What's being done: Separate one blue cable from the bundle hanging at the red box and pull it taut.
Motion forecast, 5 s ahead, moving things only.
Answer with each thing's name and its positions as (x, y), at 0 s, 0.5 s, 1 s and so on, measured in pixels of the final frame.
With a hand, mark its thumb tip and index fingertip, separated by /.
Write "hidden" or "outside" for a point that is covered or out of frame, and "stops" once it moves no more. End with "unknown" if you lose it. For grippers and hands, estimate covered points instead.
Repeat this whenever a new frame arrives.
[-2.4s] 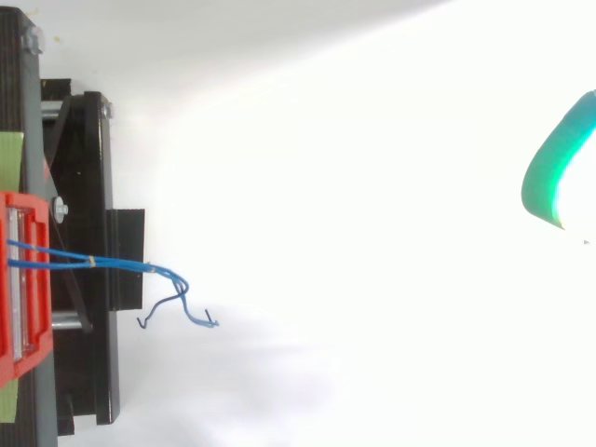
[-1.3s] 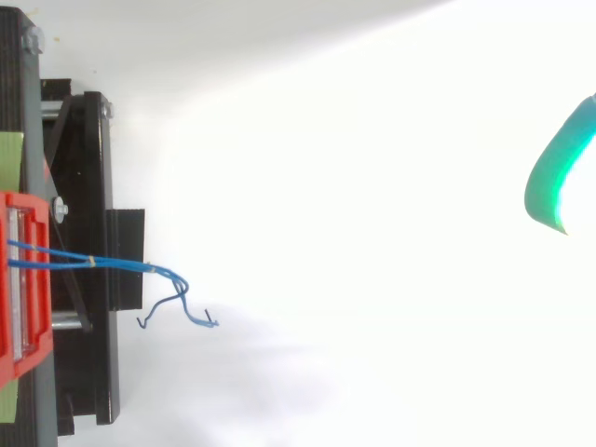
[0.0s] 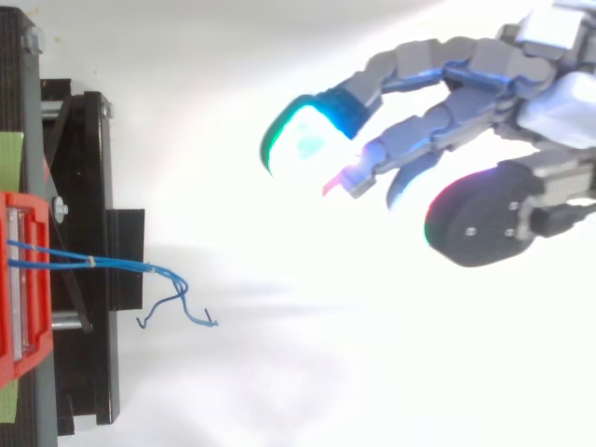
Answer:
blue cable with tape marks: (130, 264) (130, 264) (130, 264) (130, 264) (130, 266) (129, 267) (135, 283) (148, 268) (159, 253) (163, 255) (161, 258)
blue cable: (128, 267) (128, 267) (128, 267) (128, 267) (128, 269) (128, 271) (134, 290) (148, 278) (160, 263) stops
blue cable: (121, 270) (121, 270) (121, 270) (121, 270) (121, 270) (121, 270) (126, 288) (136, 276) (145, 262) (149, 263) (148, 267)
robot hand: (421, 228)/(293, 182) (321, 259)/(222, 197) (239, 281)/(160, 212) (182, 291)/(111, 226) (174, 313)/(102, 258) (167, 335)/(93, 290) (173, 353)/(101, 325) (183, 324)/(114, 308) (183, 297)/(130, 290) (180, 299)/(143, 296) (180, 298)/(145, 300)

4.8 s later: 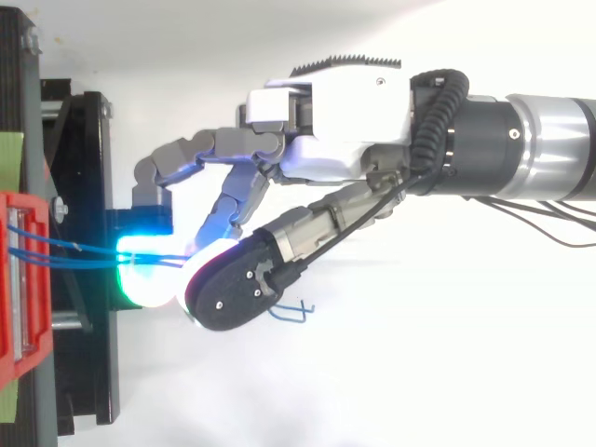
blue cable with tape marks: (164, 257) (156, 260) (155, 271) (164, 269) (174, 268) (183, 266) (197, 256) (198, 254) (193, 257) (190, 261) (192, 268)
blue cable: (166, 264) (157, 265) (156, 276) (166, 277) (176, 278) (186, 278) (195, 265) (195, 261) (189, 264) (185, 268) (189, 277)
blue cable: (150, 265) (144, 268) (144, 276) (151, 278) (157, 280) (163, 282) (170, 271) (171, 268) (168, 271) (166, 277) (168, 286)
robot hand: (185, 304)/(147, 299) (173, 291)/(143, 301) (185, 320)/(147, 310) (186, 319)/(151, 313) (187, 318)/(154, 316) (188, 317)/(157, 318) (188, 304)/(166, 309) (187, 298)/(167, 307) (198, 319)/(171, 311) (209, 341)/(178, 317) (197, 310)/(184, 325)

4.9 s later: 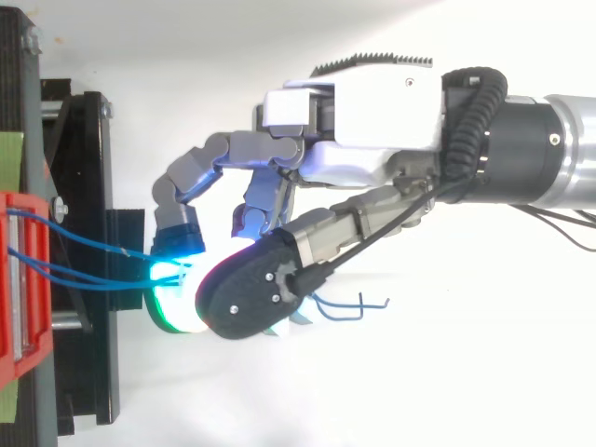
blue cable with tape marks: (194, 267) (187, 272) (187, 270) (187, 267) (188, 261) (189, 245) (184, 244) (188, 246) (190, 246) (194, 250) (197, 250)
blue cable: (191, 276) (183, 283) (183, 281) (183, 279) (184, 274) (187, 258) (182, 260) (188, 259) (193, 259) (194, 263) (197, 259)
blue cable: (169, 284) (165, 291) (165, 290) (165, 289) (165, 285) (167, 270) (164, 271) (167, 273) (169, 280) (171, 291) (173, 306)
robot hand: (197, 306)/(184, 324) (195, 325)/(183, 328) (207, 338)/(185, 327) (219, 352)/(187, 326) (224, 348)/(188, 321) (204, 293)/(185, 304) (198, 308)/(185, 304) (209, 317)/(186, 304) (200, 307)/(187, 304) (210, 326)/(187, 305) (219, 327)/(185, 304)

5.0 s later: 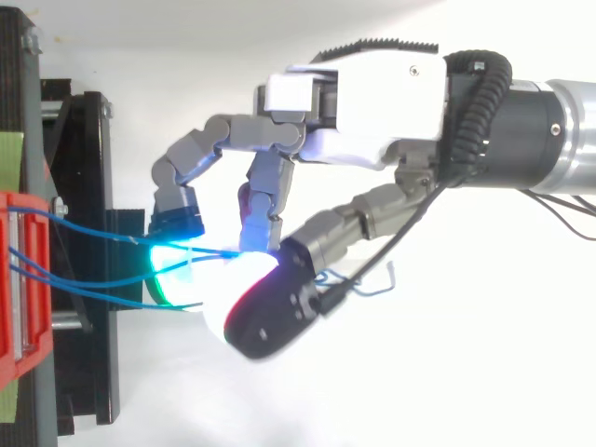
blue cable with tape marks: (197, 250) (193, 241) (186, 251) (191, 248) (188, 254) (187, 252) (187, 254) (186, 257) (188, 262) stops
blue cable: (197, 259) (191, 255) (190, 268) (188, 264) (188, 270) (184, 268) (185, 270) (183, 275) (182, 279) (185, 287) (189, 284)
blue cable: (173, 306) (171, 300) (170, 310) (170, 312) (170, 320) (170, 313) (169, 316) (169, 316) (169, 319) (169, 328) (171, 329)
robot hand: (219, 327)/(185, 304) (187, 297)/(182, 294) (197, 298)/(184, 306) (190, 306)/(180, 301) (194, 313)/(184, 308) (188, 302)/(180, 305) (198, 308)/(181, 307) (188, 308)/(180, 309) (188, 314)/(180, 313) (194, 322)/(185, 317) (193, 318)/(185, 316)

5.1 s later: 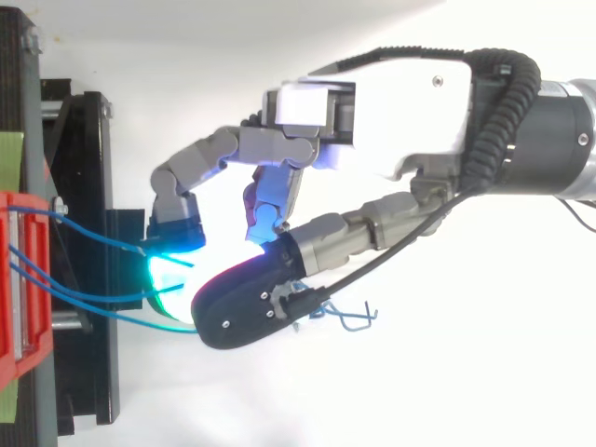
blue cable with tape marks: (187, 264) (175, 270) (150, 314) (131, 354) (106, 364) (99, 357) (97, 354) (97, 353) (100, 351) stops
blue cable: (190, 284) (171, 303) (158, 309) (158, 309) (160, 306) (162, 304) (162, 305) (162, 306) (162, 311) stops
blue cable: (171, 329) (160, 317) (149, 299) (149, 297) (149, 297) (149, 297) (149, 297) (149, 298) (150, 302) stops
robot hand: (193, 317)/(185, 316) (209, 345)/(195, 325) (227, 366)/(197, 327) (224, 363)/(197, 327) (218, 354)/(195, 326) (202, 334)/(194, 324) (206, 341)/(195, 325) (213, 350)/(196, 326) (218, 356)/(200, 330) (208, 345)/(204, 330) (210, 347)/(204, 333)

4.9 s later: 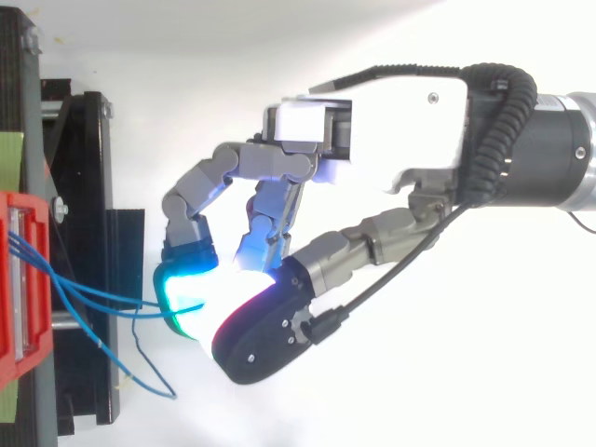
blue cable with tape marks: (104, 348) (103, 348) (101, 347) (101, 347) (101, 348) (103, 352) (105, 353) (107, 347) (108, 298) (116, 301) (116, 302)
blue cable: (163, 315) (165, 318) (165, 319) (165, 316) (165, 312) (165, 310) (166, 305) (168, 293) (170, 291) (171, 302) (171, 303)
blue cable: (151, 305) (151, 305) (151, 306) (151, 308) (150, 307) (148, 303) (147, 299) (147, 295) (145, 292) (132, 294) (132, 293)
robot hand: (212, 347)/(204, 332) (201, 344)/(203, 335) (204, 351)/(202, 336) (203, 347)/(199, 333) (201, 343)/(196, 330) (202, 341)/(192, 330) (204, 336)/(190, 327) (205, 322)/(189, 320) (216, 319)/(201, 318) (218, 332)/(203, 328) (218, 332)/(203, 328)

